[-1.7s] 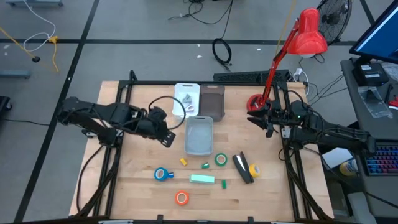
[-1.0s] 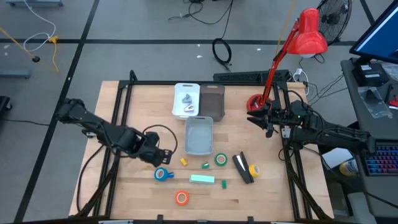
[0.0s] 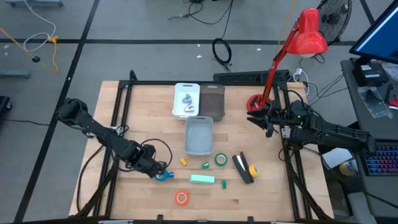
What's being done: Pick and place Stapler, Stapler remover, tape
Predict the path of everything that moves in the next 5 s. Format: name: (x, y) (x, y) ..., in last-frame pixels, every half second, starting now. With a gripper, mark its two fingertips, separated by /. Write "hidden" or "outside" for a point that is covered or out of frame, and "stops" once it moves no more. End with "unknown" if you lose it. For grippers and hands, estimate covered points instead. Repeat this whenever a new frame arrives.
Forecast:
blue tape roll: (161, 174) hidden hidden hidden hidden (165, 170) (174, 156) (189, 129) (193, 113) (210, 106) (222, 107)
robot's left gripper: (151, 171)/(156, 171) (153, 172)/(158, 172) (151, 172)/(159, 173) (152, 174)/(161, 175) (156, 175)/(159, 176) (157, 175)/(159, 175) (170, 155)/(171, 155) (188, 128)/(189, 128) (194, 111)/(195, 111) (209, 104)/(210, 105) (221, 106)/(222, 106)
robot's right gripper: (247, 118)/(247, 114) (247, 118)/(247, 114) (247, 118)/(247, 114) (247, 118)/(247, 114) (247, 118)/(247, 114) (247, 118)/(247, 114) (247, 118)/(247, 113) (241, 118)/(240, 114) (231, 118)/(229, 112) (227, 115)/(225, 108) (227, 113)/(225, 106)

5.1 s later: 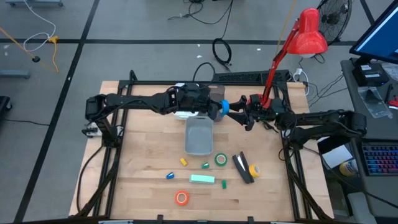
blue tape roll: (225, 108) (225, 108) (225, 108) (225, 107) (225, 107) (225, 107) (225, 105) (223, 103) (220, 91) (211, 90) (208, 94)
robot's left gripper: (223, 105)/(223, 106) (222, 105)/(223, 106) (222, 105)/(223, 105) (223, 103)/(224, 104) (223, 104)/(224, 105) (222, 105)/(224, 107) (206, 113)/(210, 117) (185, 115)/(190, 121) (173, 107)/(177, 112) (162, 105)/(166, 110) (161, 104)/(165, 109)
robot's right gripper: (227, 112)/(225, 106) (227, 112)/(225, 107) (227, 112)/(226, 108) (227, 111)/(226, 108) (226, 110)/(226, 109) (226, 110)/(226, 109) (226, 108)/(225, 107) (223, 106)/(223, 105) (219, 96)/(220, 95) (210, 94)/(210, 93) (206, 99)/(206, 98)

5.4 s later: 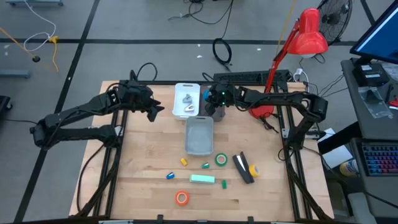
blue tape roll: (208, 95) (210, 96) (213, 101) (212, 103) (212, 104) (211, 107) stops
robot's left gripper: (161, 103)/(164, 108) (161, 103)/(164, 107) (161, 103)/(164, 107) (161, 103)/(164, 107) (161, 103)/(164, 107) (161, 103)/(164, 107) (161, 103)/(165, 108) (162, 107)/(166, 111) (164, 110)/(167, 116) (164, 112)/(167, 117) (164, 115)/(167, 119)
robot's right gripper: (206, 99)/(207, 98) (208, 100)/(209, 99) (211, 106)/(212, 105) (211, 108)/(212, 107) (210, 107)/(211, 106) (210, 108)/(212, 106) (212, 105)/(213, 102) (245, 127)/(247, 125) (268, 145)/(268, 142) (259, 159)/(259, 155) (257, 166)/(256, 160)

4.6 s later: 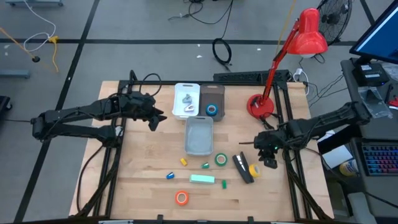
yellow tape roll: (254, 170) (254, 170) (254, 170) (253, 170) (254, 171) (256, 174) (247, 161) (232, 135) (222, 118) (214, 102) (214, 95)
robot's right gripper: (259, 161)/(259, 156) (257, 167)/(256, 161) (255, 168)/(253, 161) (253, 169)/(251, 163) (254, 166)/(254, 165) (259, 172)/(259, 171) (245, 164)/(244, 164) (231, 125)/(231, 124) (221, 111)/(221, 110) (216, 98)/(216, 97) (218, 92)/(218, 92)

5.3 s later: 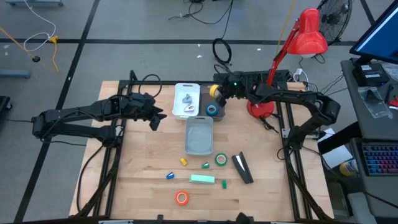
yellow tape roll: (215, 91) (211, 97) stops
robot's left gripper: (163, 110)/(167, 115) (163, 110)/(167, 115) (163, 110)/(167, 115) (163, 110)/(167, 115) (163, 110)/(167, 115) (163, 110)/(167, 115) (163, 110)/(167, 115) (163, 110)/(167, 115) (165, 119)/(168, 124) (162, 153)/(164, 158) (174, 175)/(178, 180)
robot's right gripper: (217, 89)/(218, 89) (214, 96)/(214, 95) (212, 99)/(213, 99) (214, 98)/(216, 97) (213, 98)/(216, 95) (211, 105)/(212, 102) (223, 138)/(222, 134) (225, 151)/(223, 147) (227, 155)/(226, 151) (234, 147)/(233, 144) (248, 136)/(247, 132)

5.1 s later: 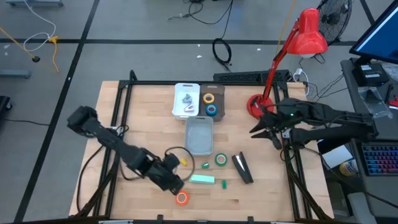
orange tape roll: (182, 198) hidden hidden hidden hidden (195, 186) (211, 163) (227, 133) (232, 123) stops
robot's left gripper: (176, 178)/(181, 184) (172, 199)/(179, 202) (174, 198)/(181, 200) (172, 199)/(180, 201) (177, 200)/(180, 200) (182, 196)/(183, 196) (205, 160)/(206, 160) (225, 126)/(226, 127) (228, 117)/(228, 118) stops
robot's right gripper: (251, 137)/(250, 133) (261, 138)/(259, 135) (261, 138)/(260, 135) (261, 138)/(260, 135) (261, 138)/(260, 134) (261, 138)/(260, 134) (256, 142)/(253, 138) (249, 142)/(245, 138) (239, 133)/(235, 124) (238, 127)/(235, 118) (236, 129)/(233, 121)

